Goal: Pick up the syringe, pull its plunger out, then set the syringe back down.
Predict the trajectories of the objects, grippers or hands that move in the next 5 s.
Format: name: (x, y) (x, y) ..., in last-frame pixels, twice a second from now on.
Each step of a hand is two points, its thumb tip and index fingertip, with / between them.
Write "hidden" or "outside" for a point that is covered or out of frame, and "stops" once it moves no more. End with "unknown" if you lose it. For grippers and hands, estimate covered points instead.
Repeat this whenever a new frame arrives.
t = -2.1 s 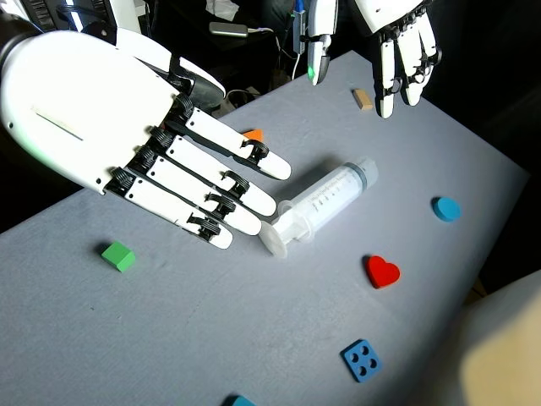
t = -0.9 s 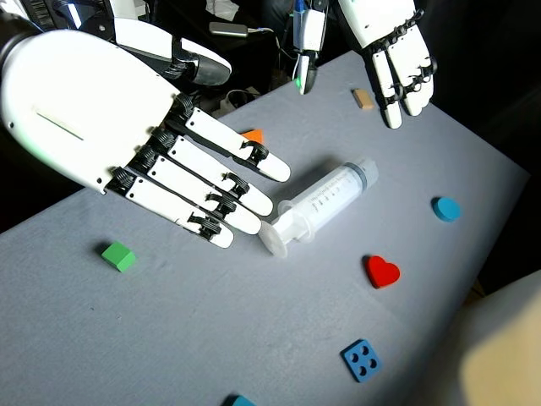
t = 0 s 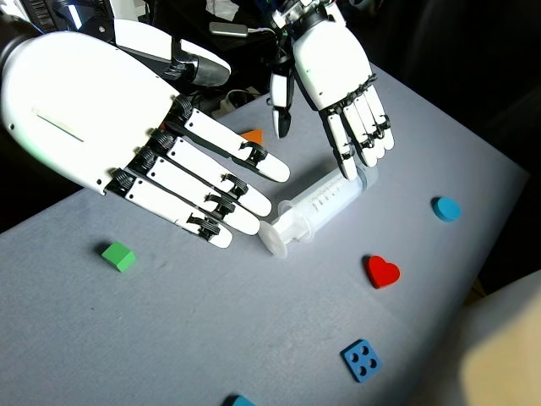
large clear plastic syringe: (319, 206) (319, 206) (319, 206) (319, 206) (319, 206) (319, 206) (319, 206) (315, 202) (321, 198) (333, 193) (340, 188)
left robot hand: (228, 74)/(287, 177) (228, 77)/(287, 178) (228, 78)/(289, 178) (228, 78)/(289, 178) (228, 78)/(289, 178) (228, 78)/(290, 178) (228, 78)/(292, 178) (231, 75)/(290, 179) (240, 87)/(296, 200) (251, 111)/(307, 233) (262, 134)/(315, 253)
right robot hand: (281, 137)/(352, 178) (280, 151)/(350, 187) (280, 167)/(345, 207) (280, 178)/(344, 219) (281, 188)/(345, 228) (284, 196)/(346, 235) (290, 198)/(349, 238) (298, 193)/(341, 226) (306, 188)/(342, 220) (316, 182)/(354, 220) (325, 177)/(365, 216)

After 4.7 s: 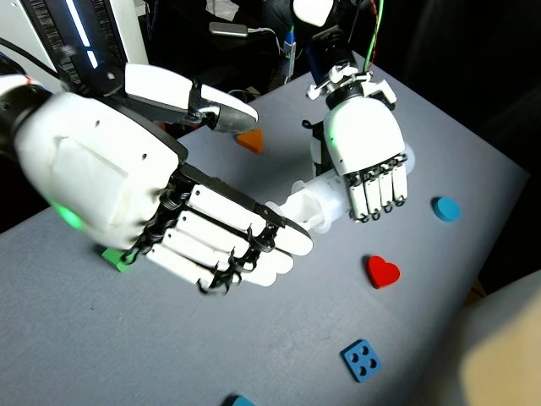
large clear plastic syringe: (338, 190) (342, 187) (346, 184) (353, 181) (359, 179) (364, 177) (364, 178) (366, 178) (364, 178) (363, 179) (358, 182)
left robot hand: (256, 120)/(311, 247) (266, 144)/(318, 257) (278, 164)/(328, 264) (298, 165)/(349, 260) (319, 166)/(370, 255) (334, 168)/(385, 253) (329, 173)/(378, 255) (330, 176)/(375, 254) (327, 181)/(362, 241) (323, 186)/(349, 228) (319, 191)/(339, 225)
right robot hand: (320, 179)/(358, 220) (328, 175)/(369, 213) (334, 171)/(378, 208) (337, 170)/(382, 206) (340, 169)/(386, 205) (342, 167)/(390, 204) (343, 167)/(390, 204) (344, 167)/(392, 203) (343, 167)/(391, 203) (342, 167)/(390, 204) (337, 170)/(385, 206)

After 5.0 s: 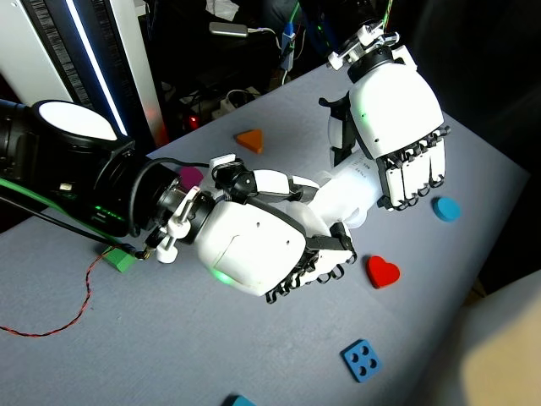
large clear plastic syringe: (358, 182) (352, 185) (351, 186) (350, 187) (349, 188) (346, 190) (342, 194) (336, 200) (330, 205) stops
left robot hand: (319, 191)/(339, 225) (313, 194)/(333, 228) (307, 200)/(327, 236) (301, 205)/(321, 242) (296, 210)/(316, 248) (290, 216)/(310, 254) (283, 225)/(301, 263) (273, 238)/(290, 277) (265, 249)/(282, 291) (266, 251)/(282, 292) (267, 249)/(285, 301)

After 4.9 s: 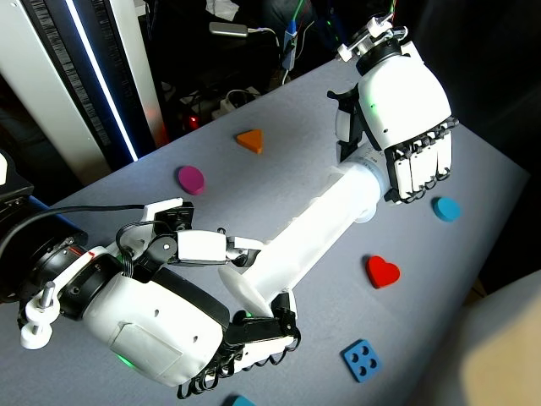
large clear plastic syringe: (330, 206) (326, 208) (321, 211) (315, 215) (306, 223) (297, 231) (293, 228) (291, 246) (285, 256) (277, 254) (276, 255)
left robot hand: (266, 252)/(282, 293) (272, 237)/(295, 329) (278, 221)/(308, 364) (275, 207)/(311, 372) (259, 195)/(300, 339) (243, 182)/(288, 307) (245, 182)/(290, 304) (246, 184)/(292, 305) (245, 185)/(292, 306) (243, 191)/(284, 302) (233, 221)/(248, 284)
right robot hand: (344, 163)/(392, 200) (341, 164)/(387, 200) (338, 165)/(382, 200) (331, 171)/(372, 205) (317, 184)/(357, 218) (303, 196)/(341, 231) (298, 197)/(335, 232) (286, 210)/(337, 248) (284, 212)/(347, 254) (297, 202)/(363, 242) (332, 176)/(373, 191)

